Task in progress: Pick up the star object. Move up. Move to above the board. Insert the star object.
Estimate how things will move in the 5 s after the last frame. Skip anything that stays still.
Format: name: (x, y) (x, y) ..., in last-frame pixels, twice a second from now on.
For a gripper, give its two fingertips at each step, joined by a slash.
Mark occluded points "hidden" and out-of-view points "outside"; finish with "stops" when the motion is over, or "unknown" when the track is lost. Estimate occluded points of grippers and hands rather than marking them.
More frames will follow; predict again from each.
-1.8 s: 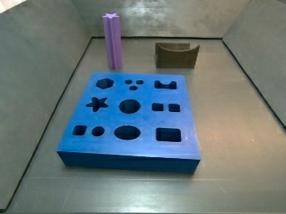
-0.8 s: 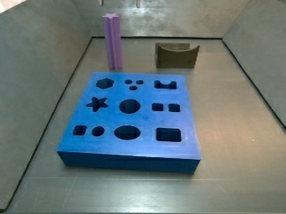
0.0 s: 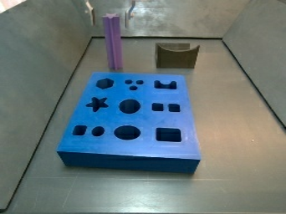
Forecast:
purple star peg: (114, 42) (110, 43) (109, 43) (109, 39) (110, 28) (113, 17) (117, 5) (118, 2) (126, 9) (138, 16) (126, 29)
gripper: (127, 27)/(97, 26) (119, 30)/(105, 29) (117, 30)/(104, 30) (117, 28)/(104, 28) (116, 10)/(101, 9) outside outside outside outside outside outside

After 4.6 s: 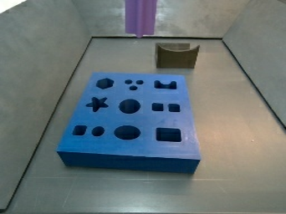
purple star peg: (140, 17) (122, 32) (104, 46) (97, 63) (92, 63) (90, 67) (95, 65) (92, 67) (104, 76) (107, 74) (109, 71)
blue board with shaped holes: (132, 120) (132, 120) (132, 120) (132, 120) (132, 120) (132, 120) (132, 118) (130, 119) (140, 120) (142, 116) (143, 111)
gripper: outside outside (113, 25)/(88, 22) (113, 49)/(91, 45) (106, 45)/(84, 43) (105, 49)/(82, 47) (109, 47)/(87, 45) (106, 50)/(84, 48) (118, 65)/(97, 63) (122, 63)/(102, 61) (122, 62)/(103, 61)

